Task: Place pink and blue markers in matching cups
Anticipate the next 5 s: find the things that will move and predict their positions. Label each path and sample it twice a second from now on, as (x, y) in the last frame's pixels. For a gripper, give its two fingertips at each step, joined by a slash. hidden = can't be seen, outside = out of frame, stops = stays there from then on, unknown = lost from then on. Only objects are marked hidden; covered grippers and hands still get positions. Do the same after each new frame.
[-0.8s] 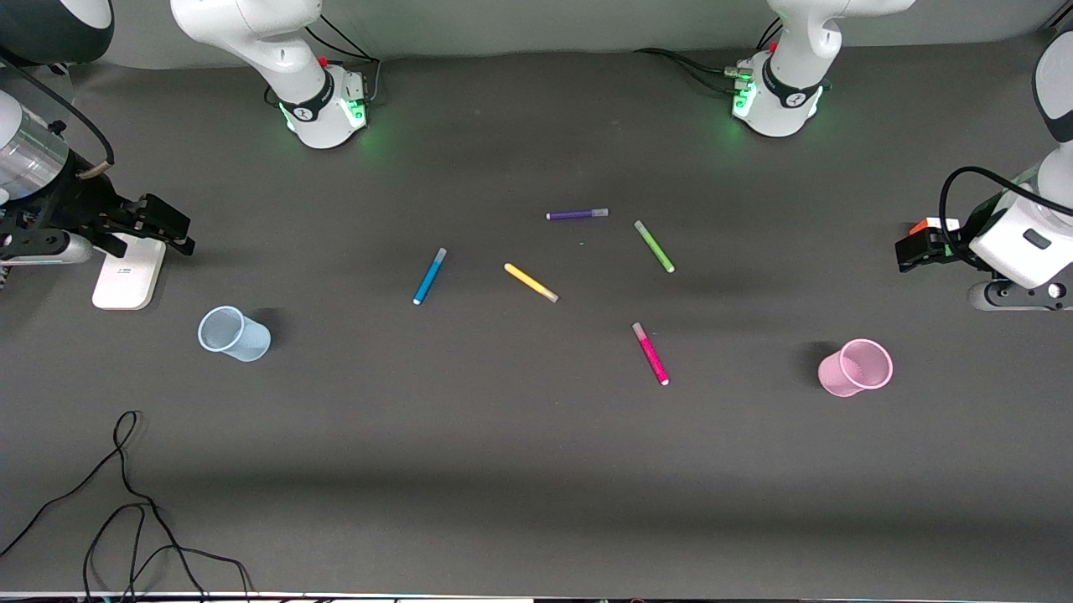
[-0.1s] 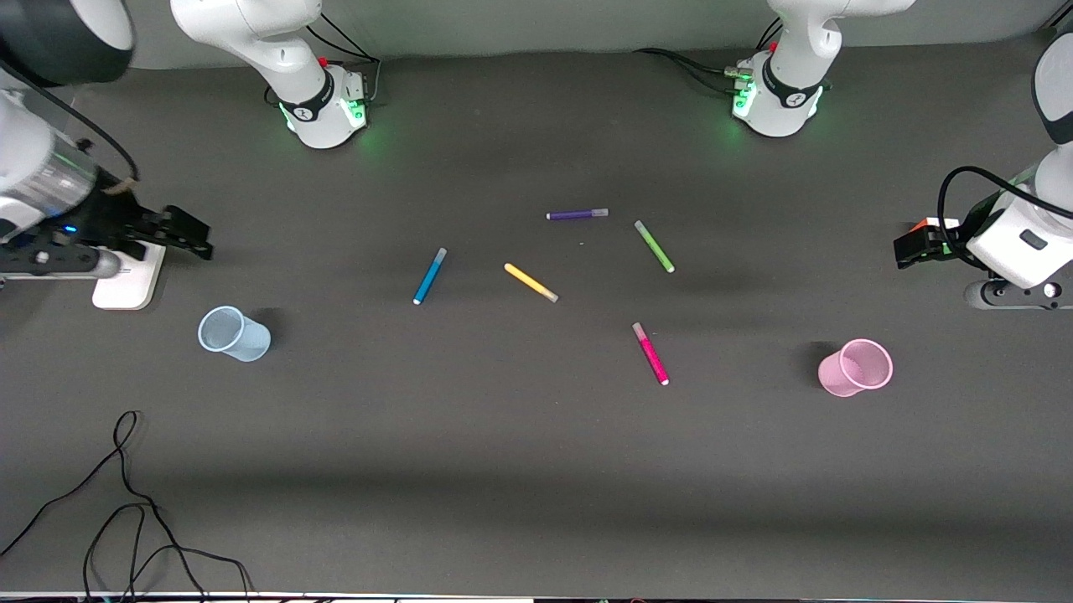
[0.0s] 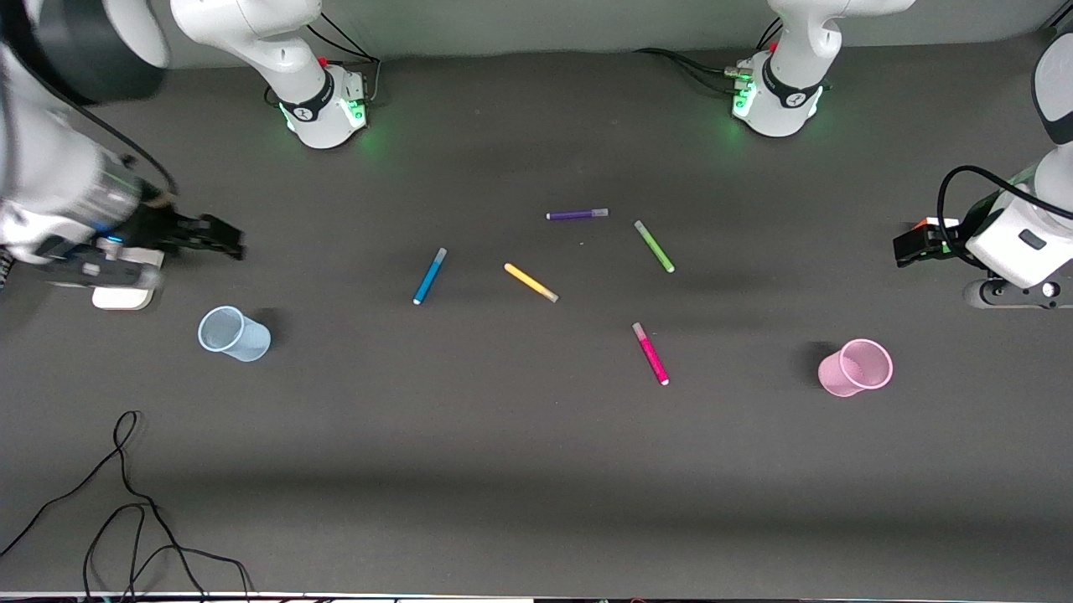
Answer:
blue marker: (429, 276) (429, 276) (429, 276) (429, 276) (429, 276) (428, 276) (387, 276) (266, 294) (213, 315) (194, 329) (207, 333)
pink marker: (650, 353) (650, 353) (650, 353) (650, 353) (650, 353) hidden hidden hidden hidden (823, 339) (857, 342)
robot's left gripper: (902, 261)/(973, 259) (899, 260)/(969, 258) (868, 271)/(934, 272) (726, 293)/(782, 287) (652, 315)/(697, 300) (625, 335)/(662, 319) (623, 338)/(644, 328) (632, 334)/(639, 330) (692, 308)/(700, 303) (818, 298)/(827, 295) (839, 305)/(846, 301)
robot's right gripper: (182, 251)/(240, 254) (315, 264)/(358, 273) (377, 263)/(416, 278) (390, 273)/(424, 287) (407, 278)/(431, 289) (420, 281)/(426, 284) (381, 283)/(388, 286) (255, 301)/(264, 302) (180, 333)/(190, 332) stops

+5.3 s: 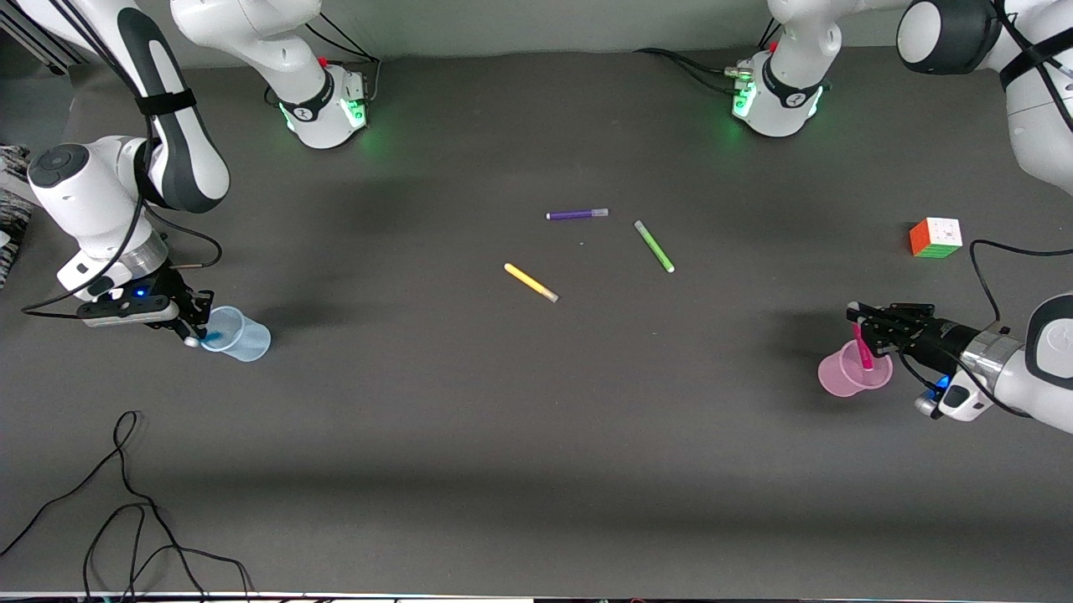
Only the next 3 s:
robot's left gripper: (850, 312)/(856, 308) (849, 316)/(855, 312) (847, 324)/(866, 314) (863, 330)/(913, 318) (886, 282)/(950, 273) (887, 231)/(956, 224) (886, 229)/(957, 223)
robot's right gripper: (187, 338)/(201, 336) (169, 335)/(218, 329) (152, 335)/(205, 327) (142, 291)/(200, 285) (120, 201)/(182, 192) (124, 188)/(189, 181) (113, 237)/(178, 232)

